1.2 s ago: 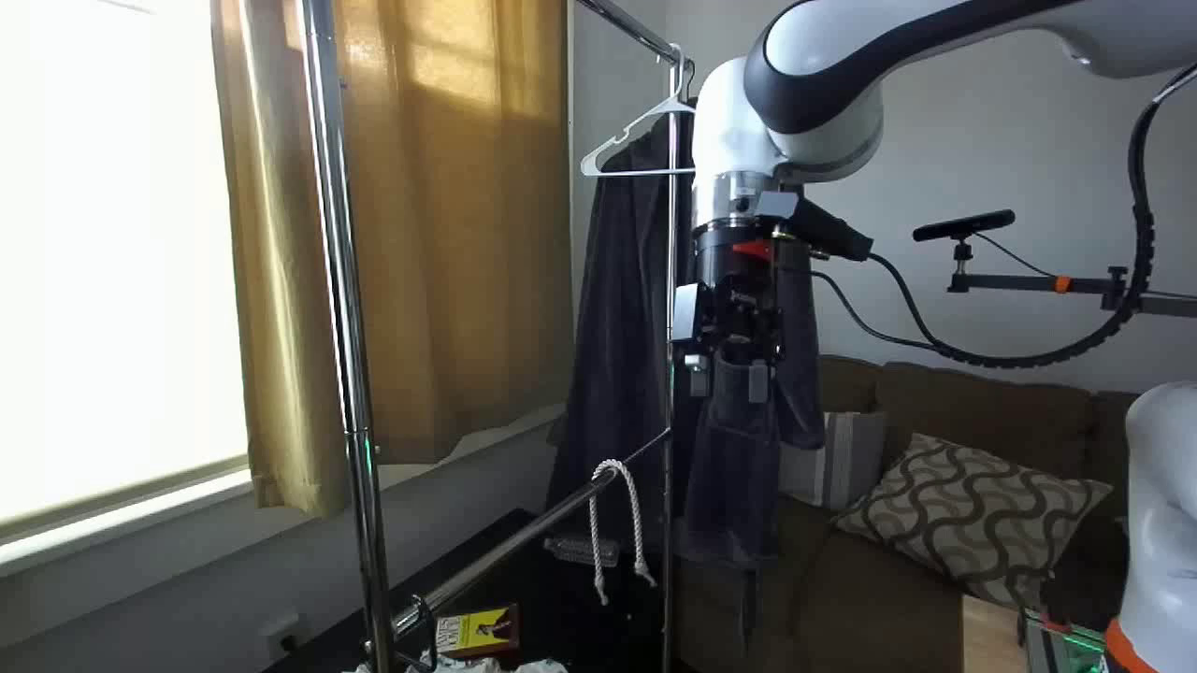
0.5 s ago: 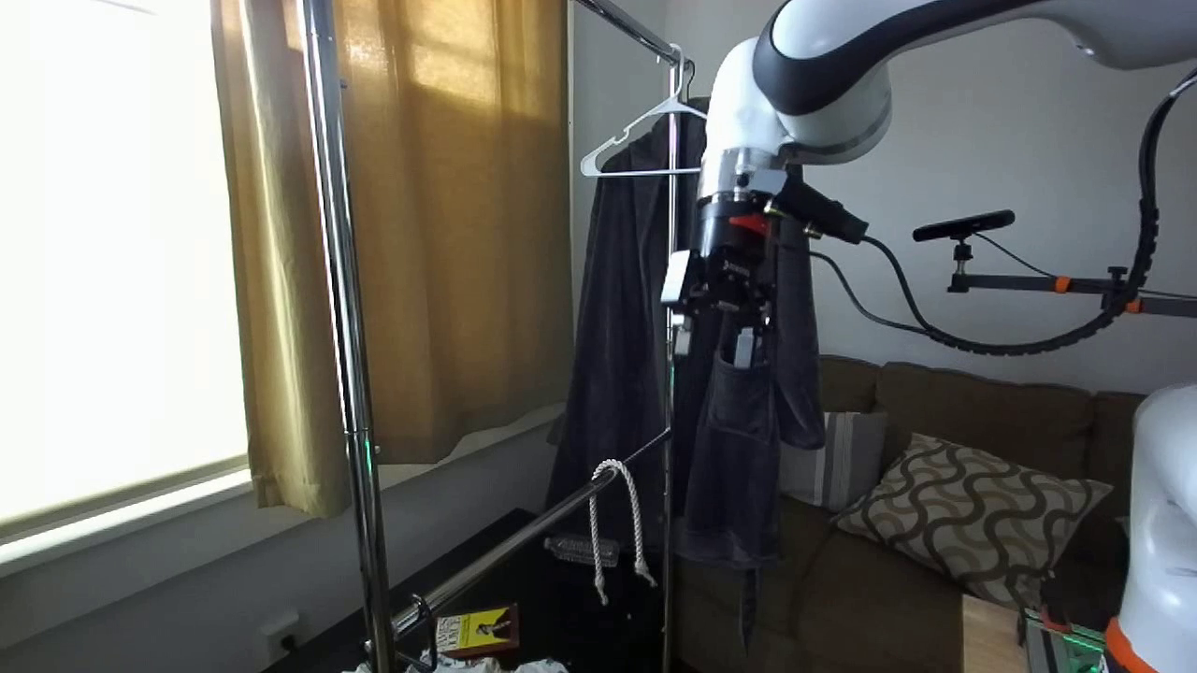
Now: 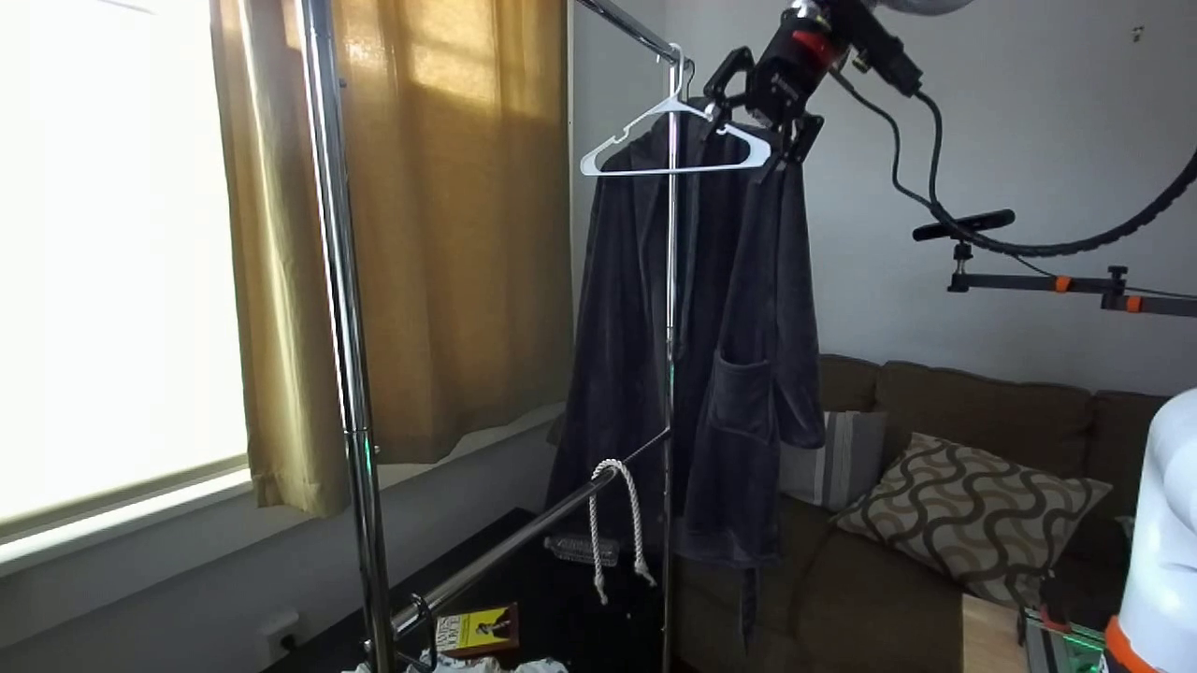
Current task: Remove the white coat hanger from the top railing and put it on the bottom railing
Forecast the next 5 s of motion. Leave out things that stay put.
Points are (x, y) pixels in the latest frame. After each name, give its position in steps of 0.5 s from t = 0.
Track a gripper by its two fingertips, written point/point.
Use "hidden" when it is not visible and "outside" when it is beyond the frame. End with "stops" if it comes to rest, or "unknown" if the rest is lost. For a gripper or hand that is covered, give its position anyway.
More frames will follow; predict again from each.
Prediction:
white coat hanger: (675, 131) (675, 131) (675, 131) (675, 131) (675, 131) (675, 131) (675, 131) (677, 127) (680, 119) (681, 87) (685, 117)
gripper: (757, 186)/(707, 148) (742, 169)/(695, 128) (767, 110)/(733, 73) (767, 74)/(735, 39) (784, 129)/(754, 112) (781, 130)/(752, 110) (763, 146)/(737, 133) (746, 157)/(736, 154) (744, 141)/(742, 140) (751, 104)/(749, 103) (790, 123)/(790, 122)

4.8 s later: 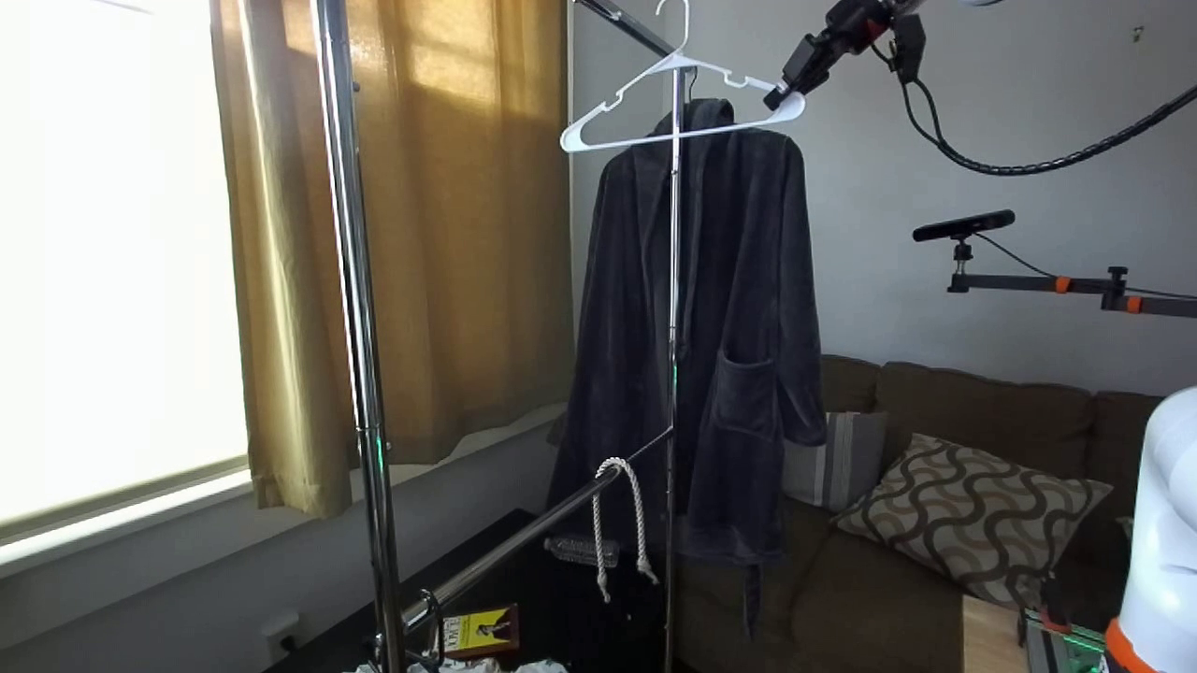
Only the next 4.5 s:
white coat hanger: (681, 90) (692, 158) (681, 238) (686, 296) (727, 404) (718, 435) (679, 508) (619, 520) (619, 536) (605, 592)
gripper: (770, 110)/(770, 109) (797, 150)/(797, 150) (766, 219)/(766, 219) (779, 250)/(779, 250) (824, 334)/(825, 334) (810, 349)/(811, 349) (760, 429)/(760, 430) (690, 448)/(689, 450) (686, 471)/(685, 473) (677, 477)/(674, 486)

